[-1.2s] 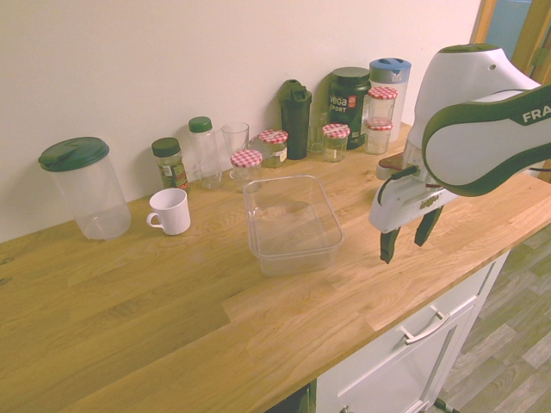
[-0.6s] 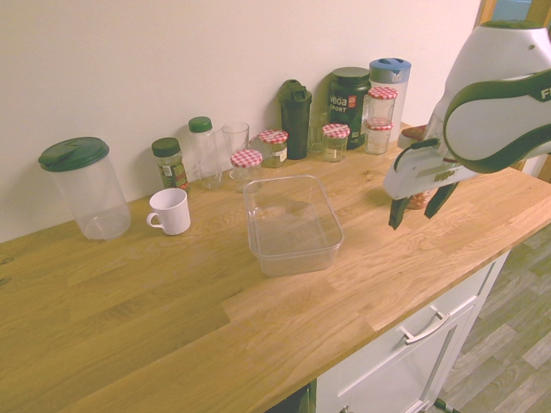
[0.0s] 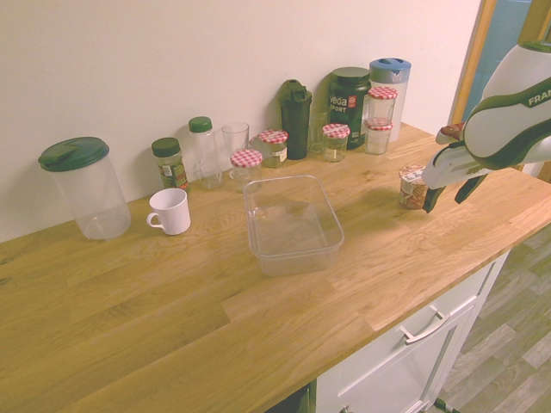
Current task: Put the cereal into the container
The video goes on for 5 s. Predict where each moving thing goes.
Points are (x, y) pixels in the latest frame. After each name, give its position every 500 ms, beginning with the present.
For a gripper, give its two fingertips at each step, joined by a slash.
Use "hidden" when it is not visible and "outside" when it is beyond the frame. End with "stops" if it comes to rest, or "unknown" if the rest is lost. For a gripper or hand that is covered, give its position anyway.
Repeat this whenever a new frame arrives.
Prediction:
small cereal cup: (416, 187) (417, 187) (417, 185) (414, 184) (414, 182) (414, 182) (417, 169) (391, 160) (342, 177) (315, 194) (311, 207)
robot gripper: (427, 213)/(457, 203) (418, 204)/(447, 193) (410, 197)/(438, 187) (403, 196)/(431, 183) (399, 196)/(426, 181) (398, 196)/(423, 182) (400, 182)/(426, 171) (372, 174)/(400, 163) (323, 192)/(354, 179) (298, 209)/(328, 195) (295, 223)/(323, 208)

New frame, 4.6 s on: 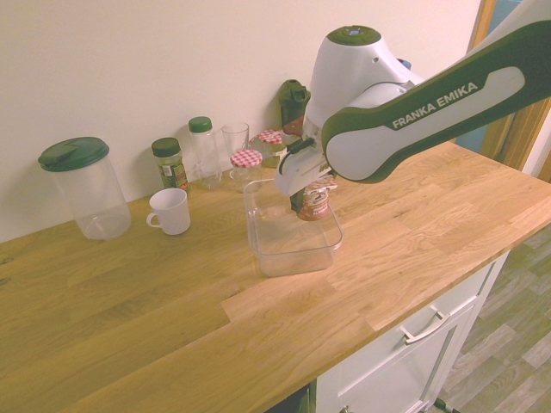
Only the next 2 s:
small cereal cup: (313, 197) (310, 210) (308, 216) (305, 223) (303, 234)
robot gripper: (296, 212)/(325, 198) (295, 225)/(322, 211) (293, 233)/(322, 218) (292, 240)/(322, 223) (295, 235)/(329, 217)

